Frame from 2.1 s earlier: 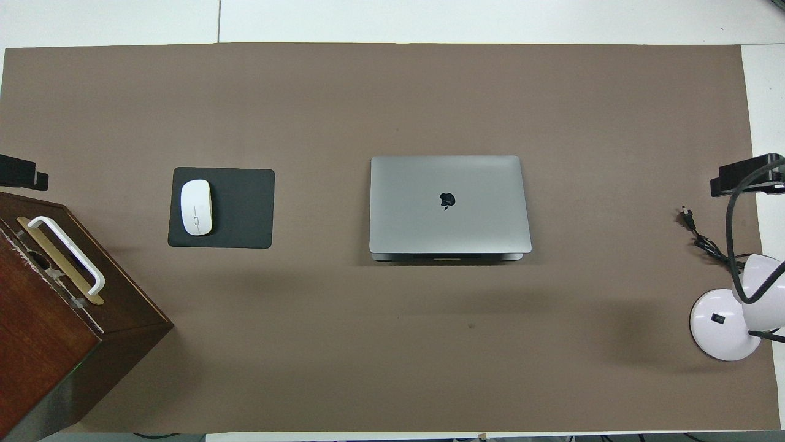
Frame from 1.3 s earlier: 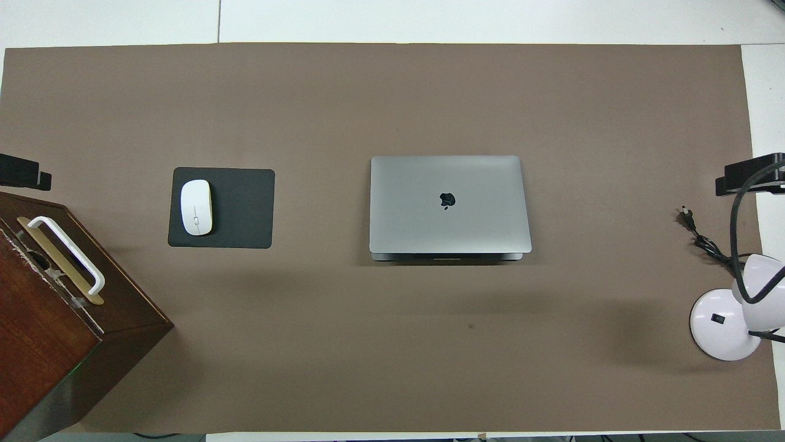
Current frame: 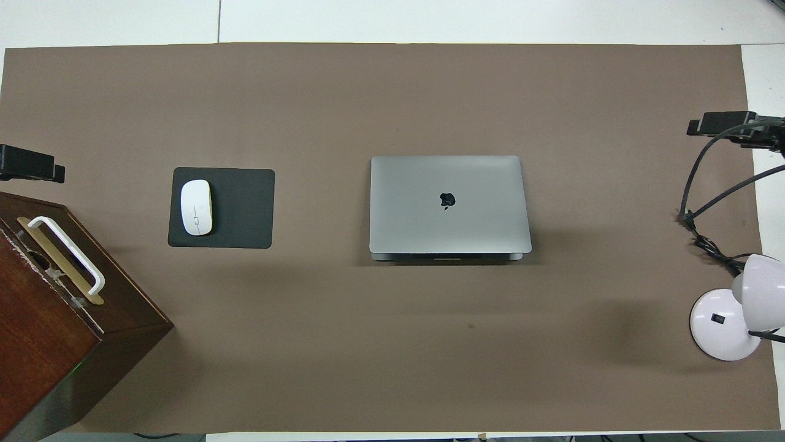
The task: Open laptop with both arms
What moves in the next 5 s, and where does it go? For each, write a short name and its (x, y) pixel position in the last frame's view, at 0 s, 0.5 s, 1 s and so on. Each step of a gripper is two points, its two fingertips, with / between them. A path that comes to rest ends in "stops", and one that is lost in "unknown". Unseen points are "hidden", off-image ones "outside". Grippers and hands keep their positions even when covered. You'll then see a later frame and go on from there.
robot's left gripper: (54, 173)/outside (37, 171)/(25, 172) (83, 161)/(83, 161) (178, 180)/(178, 179) (237, 209)/(237, 208) (281, 228)/(281, 228) (324, 242)/(324, 242) (345, 247)/(345, 247) (358, 256)/(358, 256) (366, 251)/(366, 251) (372, 245)/(371, 244)
robot's right gripper: (744, 138)/(693, 127) (629, 155)/(603, 120) (541, 207)/(525, 163) (518, 281)/(502, 242) (523, 301)/(507, 263) (521, 289)/(505, 251) (515, 278)/(499, 241) (513, 267)/(497, 230) (517, 250)/(503, 213) stops

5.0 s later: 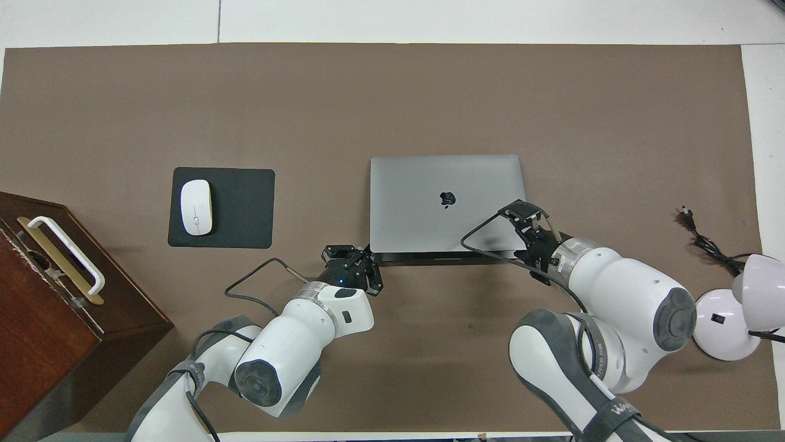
silver laptop: (449, 209) (449, 209) (449, 209) (449, 209) (450, 209) (450, 207) (449, 207) (450, 186) stops
robot's right gripper: (517, 249)/(503, 211) (517, 248)/(503, 211) (517, 247)/(503, 210) (515, 239)/(502, 201) (509, 220)/(498, 179) (505, 191)/(495, 148) (514, 157)/(508, 112) (526, 119)/(524, 71) (530, 105)/(528, 56) (520, 96)/(523, 43) (491, 113)/(498, 55)

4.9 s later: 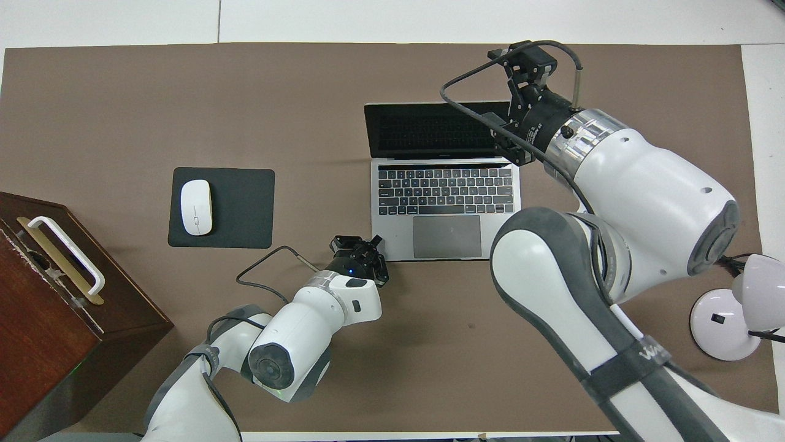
robot's left gripper: (378, 237)/(377, 237) (378, 237)/(377, 236) (375, 226)/(375, 225) (351, 223)/(351, 223) (315, 228)/(315, 228) (259, 213)/(258, 213) (227, 220)/(203, 209) (182, 215)/(126, 198) (119, 207)/(58, 196) (75, 194)/(10, 186) (59, 187)/outside
robot's right gripper: (486, 113)/(493, 55) (569, 49)/outside outside (699, 64)/(657, 41) (774, 179)/(711, 166) (784, 219)/(719, 207) (784, 189)/(718, 184) (755, 180)/(689, 181) (745, 178)/(678, 181) (745, 186)/(678, 189) (747, 214)/(680, 217)

